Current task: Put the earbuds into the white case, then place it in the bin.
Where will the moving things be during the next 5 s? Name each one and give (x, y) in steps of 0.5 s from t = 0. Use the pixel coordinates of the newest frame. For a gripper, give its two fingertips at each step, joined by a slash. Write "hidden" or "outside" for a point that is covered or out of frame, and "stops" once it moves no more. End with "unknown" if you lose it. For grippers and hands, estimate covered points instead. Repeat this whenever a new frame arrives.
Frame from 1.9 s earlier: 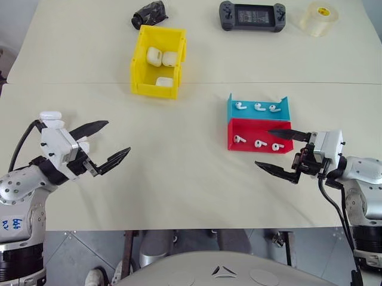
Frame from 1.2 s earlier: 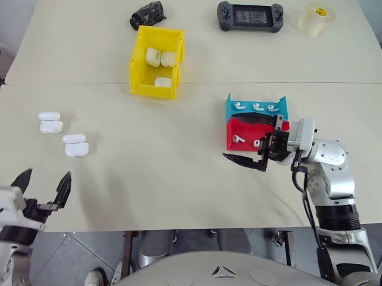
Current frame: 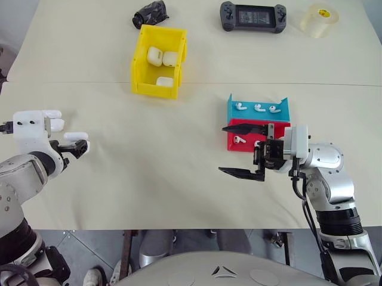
white earbud charging case: (77, 143) (76, 142) (76, 137) (118, 126) (194, 138) (219, 155) (215, 163) stops
left gripper: (55, 145)/(87, 144) (61, 145)/(91, 147) (62, 143)/(92, 141) (108, 123)/(133, 138) (188, 126)/(204, 154) (215, 139)/(228, 173) (212, 147)/(223, 181) stops
right gripper: (221, 129)/(218, 168) (221, 127)/(216, 167) (219, 125)/(214, 164) (239, 124)/(230, 161) (303, 145)/(285, 176) (303, 135)/(286, 165) (289, 132)/(281, 163) (279, 138)/(278, 159) (279, 144)/(279, 159) (280, 146)/(280, 156) (279, 147)/(279, 154)

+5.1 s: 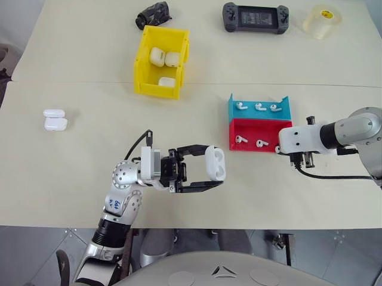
white earbud charging case: (215, 164) (212, 160) (208, 144) (211, 129) (213, 126) (212, 127) (208, 130) (209, 134) (209, 121) (206, 124) (188, 132)
white earbud: (280, 149) (270, 144) (239, 110) (217, 110) (221, 108) (223, 111) (218, 117) (214, 120) (216, 116) (210, 117) (191, 124)
left gripper: (212, 147)/(224, 182) (208, 144)/(220, 178) (202, 132)/(219, 163) (204, 121)/(223, 150) (205, 119)/(224, 148) (204, 120)/(224, 148) (200, 122)/(220, 151) (202, 126)/(221, 155) (200, 114)/(217, 144) (197, 117)/(215, 146) (180, 123)/(201, 151)
right gripper: (278, 147)/(278, 153) (267, 138)/(266, 148) (238, 102)/(231, 115) (215, 101)/(207, 114) (219, 100)/(211, 111) (221, 104)/(214, 115) (217, 110)/(210, 122) (212, 112)/(206, 125) (215, 107)/(207, 141) (235, 108)/(222, 145) (296, 119)/(278, 152)

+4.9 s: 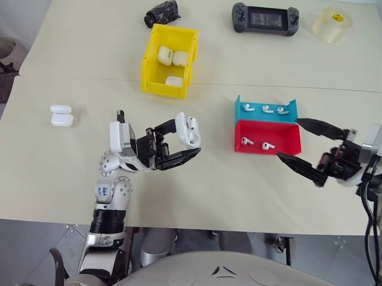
white earbud charging case: (188, 130) (189, 140) (189, 148) (194, 153) (192, 156) (198, 150) (201, 142) (200, 139) (194, 131) (196, 122) (198, 119)
white earbud: (191, 122) (192, 131) (192, 140) (198, 145) (196, 148) (201, 141) (204, 134) (203, 131) (198, 124) (199, 114) (202, 111)
white earbud: (267, 110) (263, 107) (264, 107) (268, 107) (264, 107) (264, 107) (262, 106) (265, 91) (257, 84) (231, 96) (211, 111)
left gripper: (180, 122)/(201, 149) (180, 129)/(202, 159) (180, 136)/(201, 169) (186, 140)/(206, 172) (184, 143)/(204, 175) (189, 137)/(210, 170) (192, 131)/(214, 163) (191, 128)/(213, 160) (186, 122)/(207, 151) (187, 114)/(208, 142) (190, 111)/(211, 139)
right gripper: (295, 120)/(276, 153) (300, 116)/(283, 148) (289, 88)/(273, 117) (285, 88)/(276, 114) (266, 91)/(260, 117) (264, 97)/(261, 111) (262, 100)/(260, 110) (265, 86)/(262, 96) (257, 79)/(251, 90) (232, 91)/(224, 102) (212, 107)/(204, 117)

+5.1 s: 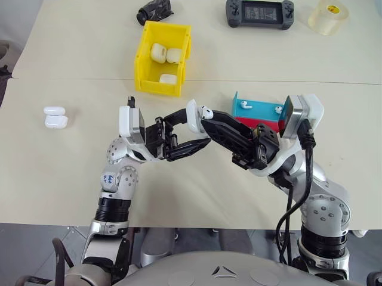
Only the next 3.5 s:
white earbud charging case: (198, 119) (197, 118) (196, 122) (201, 133) (194, 124) (168, 83) (152, 49) (163, 62)
white earbud: (202, 111) (202, 111) (200, 115) (198, 120) hidden hidden hidden hidden
white earbud: (207, 114) (207, 119) (203, 126) (201, 132) hidden hidden hidden hidden
left gripper: (190, 111)/(211, 139) (190, 111)/(210, 139) (189, 114)/(206, 140) (197, 122)/(206, 149) (190, 112)/(200, 135) (159, 77)/(178, 93) (141, 41)/(167, 54) (158, 37)/(183, 57)
right gripper: (208, 110)/(201, 121) (209, 114)/(202, 126) (225, 115)/(216, 133) (224, 123)/(217, 136) (218, 125)/(212, 133) (256, 114)/(243, 129) (284, 103)/(261, 127) (281, 101)/(255, 126)

